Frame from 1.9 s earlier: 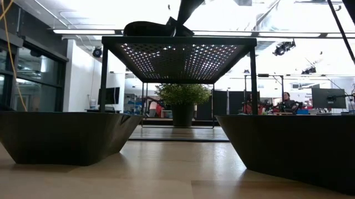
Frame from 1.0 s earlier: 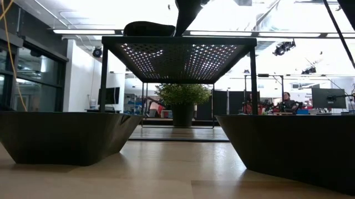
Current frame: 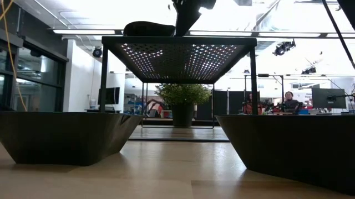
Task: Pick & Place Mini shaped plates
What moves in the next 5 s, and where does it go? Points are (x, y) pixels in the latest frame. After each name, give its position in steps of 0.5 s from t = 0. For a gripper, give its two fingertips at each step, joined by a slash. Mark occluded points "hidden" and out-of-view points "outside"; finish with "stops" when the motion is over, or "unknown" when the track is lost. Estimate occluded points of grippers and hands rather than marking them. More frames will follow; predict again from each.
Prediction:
robot's left gripper: outside outside outside outside outside outside (101, 47)/(101, 44) (87, 89)/(87, 87) (83, 112)/(83, 111) (87, 121)/(88, 117) (84, 126)/(84, 124)
robot's right gripper: (178, 40)/(178, 40) (178, 43)/(178, 43) (179, 44)/(179, 44) (179, 45)/(178, 45) (182, 36)/(181, 35) (202, 15)/(203, 16) (219, 6)/(220, 7) (221, 1)/(222, 3) stops

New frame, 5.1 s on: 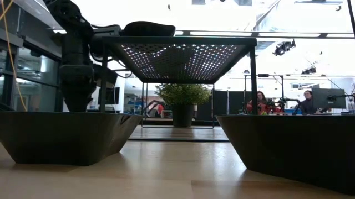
small dark square plate: hidden hidden hidden hidden (88, 66) (126, 25) (150, 17) (169, 14) (184, 21) (182, 25) (181, 28)
robot's left gripper: (84, 126)/(84, 124) (83, 125)/(83, 125) (69, 119)/(69, 119) (70, 92)/(70, 92) (73, 63)/(73, 63) (111, 27)/(111, 27) (137, 17)/(137, 17) (158, 12)/(158, 12) (171, 19)/(171, 19) (171, 20)/(171, 20) (172, 23)/(172, 23)
robot's right gripper: (221, 1)/(223, 2) (221, 3)/(223, 4) (221, 5)/(223, 7) (221, 9)/(223, 10) (232, 4)/(234, 5) (239, 4)/(241, 6) (240, 6)/(242, 7) (242, 8)/(244, 9) (252, 4)/(253, 5) (254, 1)/(255, 2) (255, 1)/(256, 2)

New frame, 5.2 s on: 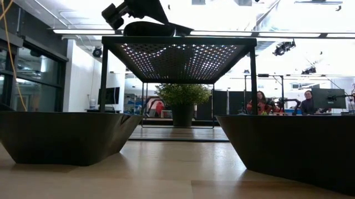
small dark square plate: (179, 30) (179, 30) (179, 30) (178, 32) (177, 36) (177, 42) (177, 46) stops
robot's left gripper: (168, 24)/(168, 24) (155, 16)/(155, 16) (170, 24)/(170, 24) (167, 23)/(167, 23) (169, 31)/(169, 31) (168, 33)/(168, 33) (170, 34)/(171, 34) (166, 39)/(171, 33) (165, 31)/(171, 25) (134, 11)/(140, 4) (61, 30)/(67, 25)

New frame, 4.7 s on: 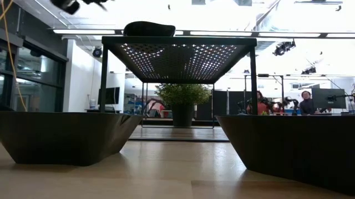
robot's left gripper: (111, 11)/(118, 4) (59, 39)/(63, 35) (44, 78)/(43, 73) (54, 95)/(48, 91) (43, 108)/(41, 104) (17, 108)/(14, 105) (17, 104)/(12, 100) outside outside outside outside

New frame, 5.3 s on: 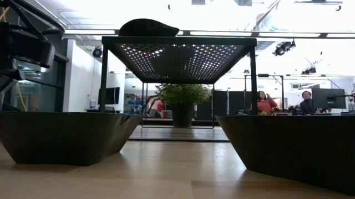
dark curved dish: hidden hidden (31, 61) (54, 30) (84, 10) hidden hidden (158, 2) (152, 9) (150, 15) (149, 21)
robot's left gripper: outside outside (27, 55)/(27, 55) (50, 25)/(50, 25) outside outside outside outside (148, 5)/(148, 5) (144, 16)/(144, 16) (144, 22)/(143, 22)

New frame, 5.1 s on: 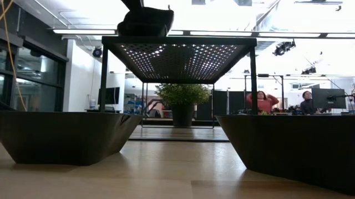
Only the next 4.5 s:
dark curved dish: (149, 22) (147, 24) (147, 26) (147, 22) (145, 22) (143, 27) stops
robot's left gripper: (144, 22)/(143, 22) (144, 22)/(143, 21) (146, 21)/(143, 21) (149, 21)/(144, 20) outside outside outside (101, 8)/(102, 6) (97, 11)/(97, 5) (91, 14)/(89, 7)
robot's right gripper: outside outside outside outside outside outside outside outside (299, 15)/(299, 21) (314, 21)/(314, 31)

